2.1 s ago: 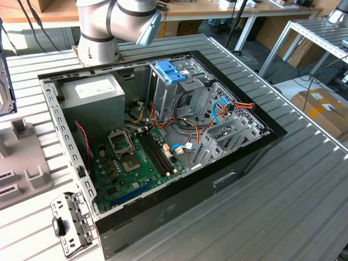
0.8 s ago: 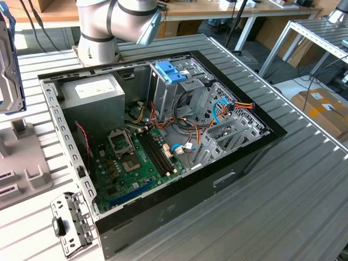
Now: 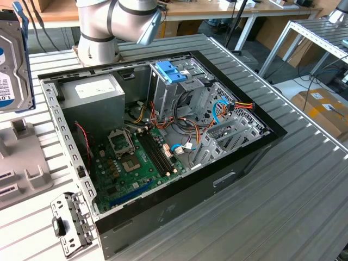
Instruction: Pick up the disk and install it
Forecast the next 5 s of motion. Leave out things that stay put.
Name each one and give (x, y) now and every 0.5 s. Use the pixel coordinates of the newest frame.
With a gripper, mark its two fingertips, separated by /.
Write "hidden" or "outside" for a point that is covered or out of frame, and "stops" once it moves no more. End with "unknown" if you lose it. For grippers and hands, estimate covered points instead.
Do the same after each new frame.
hard disk in blue caddy: (4, 69) (5, 69) (6, 69) (7, 70) (8, 72) (9, 73) (10, 74) (12, 75) (15, 76) (18, 78) (23, 79)
gripper: outside outside outside outside outside outside outside outside outside/(2, 80) (1, 65)/(7, 81) (5, 66)/(12, 82)

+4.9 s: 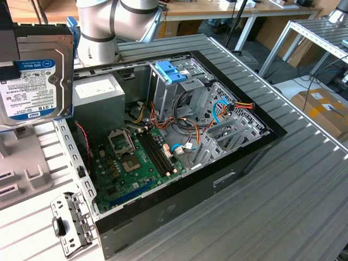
hard disk in blue caddy: (22, 79) (26, 80) (30, 81) (34, 82) (40, 82) (46, 83) (53, 83) (59, 84) (65, 84) (71, 84) (77, 84)
gripper: (4, 66)/(11, 82) (9, 66)/(16, 83) (15, 67)/(22, 84) (19, 68)/(26, 84) (25, 69)/(32, 85) (31, 69)/(38, 85) (36, 70)/(44, 86) (42, 70)/(50, 86) (51, 70)/(59, 86) (56, 70)/(64, 86) (63, 70)/(71, 86)

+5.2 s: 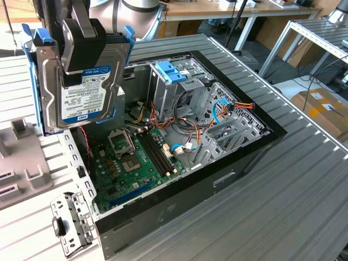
hard disk in blue caddy: (79, 84) (89, 83) (98, 82) (106, 81) (114, 80) (122, 79) (130, 78) (136, 77) (143, 76) (151, 74) (156, 73)
gripper: (65, 70)/(73, 86) (73, 70)/(81, 85) (84, 69)/(93, 84) (91, 68)/(99, 82) (104, 65)/(113, 79) (113, 64)/(122, 78) (119, 63)/(128, 76) (125, 62)/(135, 75) (131, 61)/(140, 74) (139, 60)/(148, 72) (145, 59)/(155, 71)

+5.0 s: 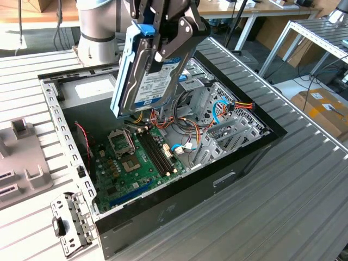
hard disk in blue caddy: (156, 73) (162, 72) (169, 70) (175, 69) (182, 68) (188, 67) (194, 65) (201, 64) (209, 63) (214, 65) (219, 67)
gripper: (145, 59)/(155, 71) (152, 57)/(162, 70) (159, 56)/(169, 68) (166, 55)/(175, 67) (173, 54)/(182, 66) (180, 53)/(189, 64) (187, 52)/(197, 63) (194, 50)/(203, 61) (202, 49)/(211, 60) (209, 50)/(218, 60) (213, 53)/(223, 63)

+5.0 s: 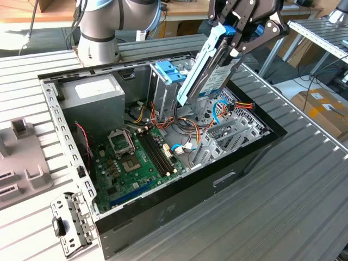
hard disk in blue caddy: (219, 67) (220, 69) (221, 70) (223, 72) (227, 76) (231, 80) (235, 84) (241, 88) (248, 92) (254, 94) (260, 94)
gripper: (213, 53)/(223, 63) (215, 55)/(225, 65) (216, 56)/(226, 67) (216, 56)/(226, 67) (217, 57)/(228, 68) (225, 64)/(235, 75) (230, 67)/(241, 79) (236, 72)/(247, 84) (245, 76)/(256, 88) (253, 77)/(264, 89) (261, 78)/(272, 90)

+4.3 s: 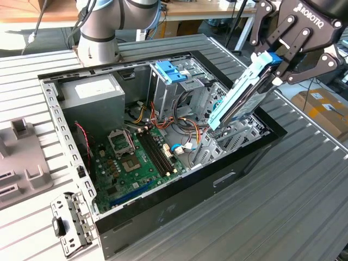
hard disk in blue caddy: (252, 94) (258, 94) (263, 94) (269, 94) (273, 94) (275, 93) (272, 91) (272, 90) (271, 90) (269, 91) (267, 94)
gripper: (250, 77)/(261, 89) (259, 78)/(270, 90) (265, 78)/(276, 90) (271, 78)/(282, 89) (279, 77)/(290, 88) (278, 76)/(289, 87) (276, 74)/(286, 85) (276, 74)/(286, 85) (276, 74)/(286, 85) (274, 75)/(285, 86) (270, 79)/(280, 90)

